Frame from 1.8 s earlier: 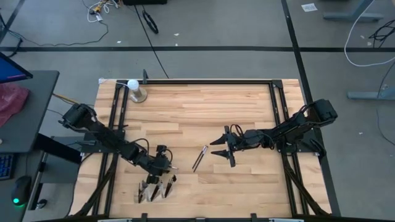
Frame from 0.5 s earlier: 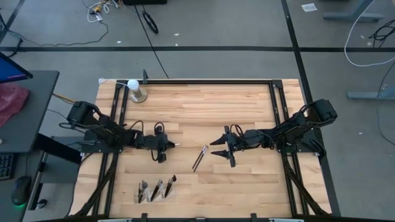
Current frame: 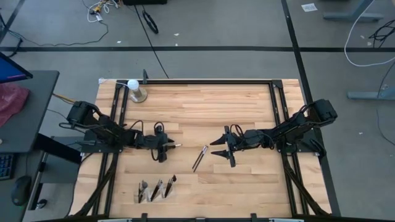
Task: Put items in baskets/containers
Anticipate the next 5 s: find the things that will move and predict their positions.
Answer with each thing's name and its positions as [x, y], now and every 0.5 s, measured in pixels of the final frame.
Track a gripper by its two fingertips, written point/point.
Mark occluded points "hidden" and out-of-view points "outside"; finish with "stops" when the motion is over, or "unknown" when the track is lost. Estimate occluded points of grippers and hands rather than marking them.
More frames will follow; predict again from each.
thin black-handled brush: [169, 146] [169, 145] [171, 146] [175, 148] [181, 149] [189, 150] [196, 151] [200, 151] [202, 152] [198, 154] [193, 156]
robot's left gripper: [174, 142]/[175, 146] [174, 144]/[175, 148] [173, 147]/[173, 147] [178, 149]/[178, 149] [195, 148]/[195, 148] [202, 151]/[202, 152] [202, 151]/[202, 152] [202, 151]/[202, 152] [203, 145]/[202, 154] [203, 143]/[203, 148] [204, 146]/[204, 146]
robot's right gripper: [211, 153]/[210, 145] [211, 153]/[210, 145] [211, 153]/[210, 145] [211, 155]/[210, 147] [211, 153]/[211, 145] [202, 154]/[203, 145] [203, 153]/[203, 150] [203, 154]/[203, 154] [206, 149]/[206, 149] [205, 147]/[205, 147] [205, 147]/[206, 145]

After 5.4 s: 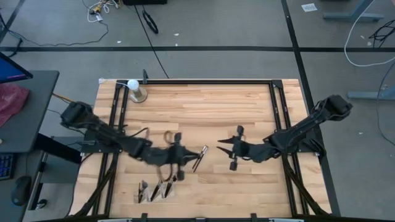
thin black-handled brush: [189, 157] [165, 182] [164, 190] [164, 189] [165, 191] [167, 193] stops
robot's left gripper: [200, 156]/[200, 156] [178, 178]/[178, 178] [176, 186]/[177, 187] [175, 185]/[176, 187] [174, 183]/[176, 189] [182, 162]/[185, 169] [199, 148]/[200, 153] [199, 144]/[202, 152] [196, 144]/[199, 150] [193, 140]/[197, 146] [192, 139]/[196, 145]
robot's right gripper: [216, 146]/[217, 141] [223, 145]/[224, 140] [222, 147]/[223, 142] [222, 148]/[223, 143] [222, 150]/[223, 145] stops

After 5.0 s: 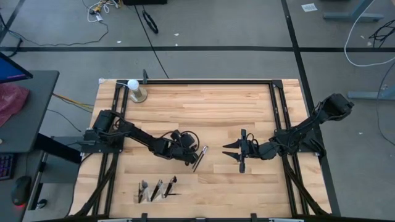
thin black-handled brush: [199, 157] [199, 157] [199, 157] [199, 157] [199, 157] [199, 157] [198, 157] hidden hidden [187, 147] [187, 145]
robot's left gripper: [192, 139]/[196, 145] [194, 142]/[198, 147] [197, 147]/[201, 153] [198, 147]/[202, 153] [199, 147]/[203, 153] [200, 150]/[203, 155] [198, 149]/[201, 155] [190, 141]/[194, 147] [193, 142]/[196, 148] [188, 143]/[190, 149] [186, 145]/[187, 147]

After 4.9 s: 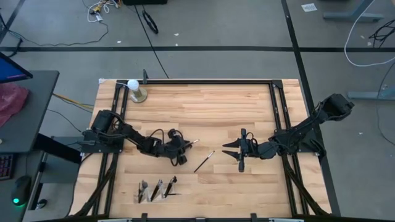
thin black-handled brush: [187, 146] [186, 145] [191, 147] [196, 149] [199, 150] [202, 150] [206, 149] [212, 146] stops
robot's left gripper: [186, 144]/[187, 147] [186, 146]/[187, 146] [192, 149]/[192, 149] [200, 149]/[200, 149] [205, 149]/[205, 150] [206, 149]/[206, 150] [205, 147]/[206, 151] [211, 144]/[212, 153] [214, 144]/[215, 152] [216, 144]/[217, 148] [217, 148]/[217, 149]
robot's right gripper: [222, 151]/[223, 146] [222, 151]/[223, 146] [222, 151]/[223, 146] [221, 153]/[221, 148] [211, 152]/[212, 145] [207, 151]/[208, 148] [209, 149]/[210, 149] [213, 144]/[213, 144] stops

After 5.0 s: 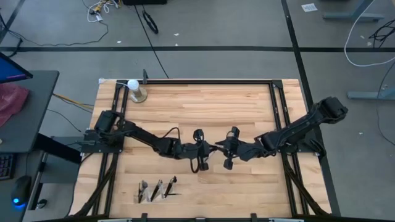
thin black-handled brush: [214, 146] [203, 157] [178, 184] [168, 189] stops
robot's left gripper: [217, 148]/[217, 149] [213, 157]/[213, 157] [189, 180]/[190, 181] [175, 191]/[175, 191] [173, 182]/[173, 183] [172, 178]/[172, 179] [171, 177]/[173, 179] [171, 172]/[174, 178] [191, 152]/[194, 157] [210, 144]/[213, 151] [210, 146]/[214, 157]
robot's right gripper: [214, 147]/[215, 144] [221, 155]/[222, 147] [223, 155]/[224, 148] [223, 155]/[223, 148] [222, 156]/[223, 150] [223, 157]/[223, 150] [223, 157]/[223, 150] [223, 157]/[223, 151] [223, 152]/[225, 146] [230, 153]/[231, 147] [230, 153]/[231, 147]

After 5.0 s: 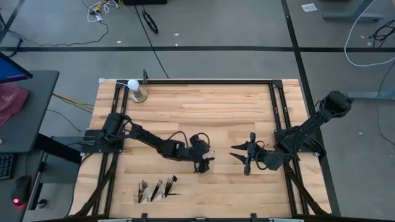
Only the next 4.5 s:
thin black-handled brush: [204, 162] [204, 162] [202, 156] [200, 152] [200, 152] [200, 152] [199, 150] [199, 148] [199, 148] [206, 142]
robot's left gripper: [210, 146]/[214, 157] [204, 152]/[206, 162] [203, 149]/[204, 153] [204, 148]/[204, 152] [204, 147]/[204, 151] [207, 146]/[207, 151] [208, 148]/[208, 152] [207, 149]/[207, 150] [208, 147]/[208, 148] [217, 142]/[217, 142]

